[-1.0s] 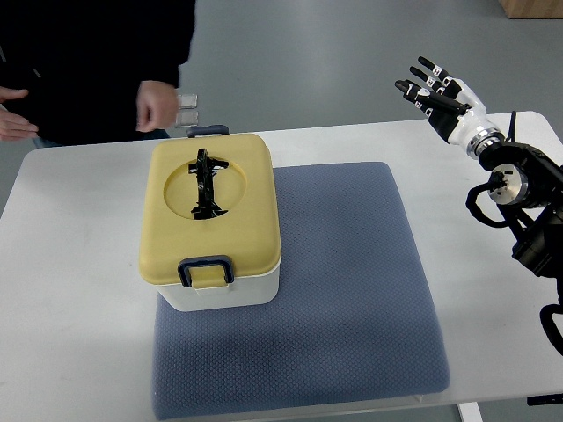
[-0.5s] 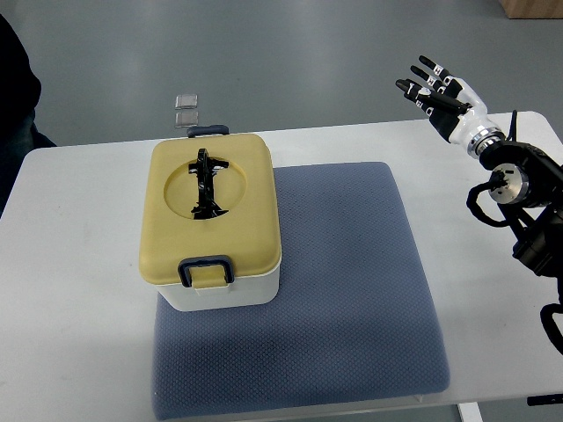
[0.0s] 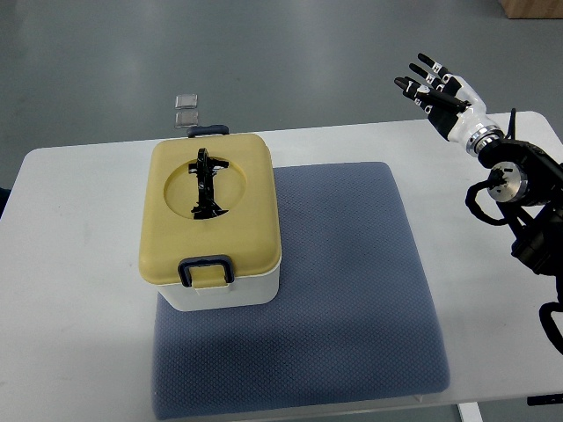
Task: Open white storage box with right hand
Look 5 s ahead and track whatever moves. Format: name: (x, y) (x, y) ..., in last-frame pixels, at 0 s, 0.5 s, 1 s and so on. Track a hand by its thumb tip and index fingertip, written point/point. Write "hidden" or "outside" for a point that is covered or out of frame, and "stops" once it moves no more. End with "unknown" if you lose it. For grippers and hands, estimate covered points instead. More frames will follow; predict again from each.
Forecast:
white and black robot hand: (404, 85)/(420, 56) (403, 85)/(419, 56) (392, 70)/(411, 26) (332, 94)/(306, 20) (264, 127)/(187, 72) (238, 147)/(148, 128) (236, 186)/(146, 191) (244, 184)/(170, 196) (237, 180)/(189, 192) (225, 182)/(191, 193) (224, 183)/(199, 191)

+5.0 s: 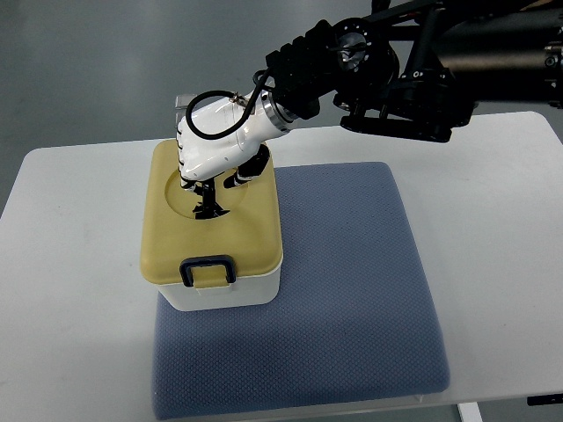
yellow box lid with black handle: (212, 207) (190, 202) (197, 193) (258, 174) (319, 156) (351, 163) (358, 190) (365, 218) (368, 230) stops
white and black robot hand: (225, 185)/(201, 192) (199, 161)/(172, 171) (206, 141)/(178, 151) (276, 128)/(250, 133) (347, 115)/(322, 116) (381, 127)/(349, 122) (385, 161)/(337, 148) (388, 194)/(326, 174) (386, 194)/(324, 162) (380, 147)/(341, 103) (374, 63)/(380, 21)

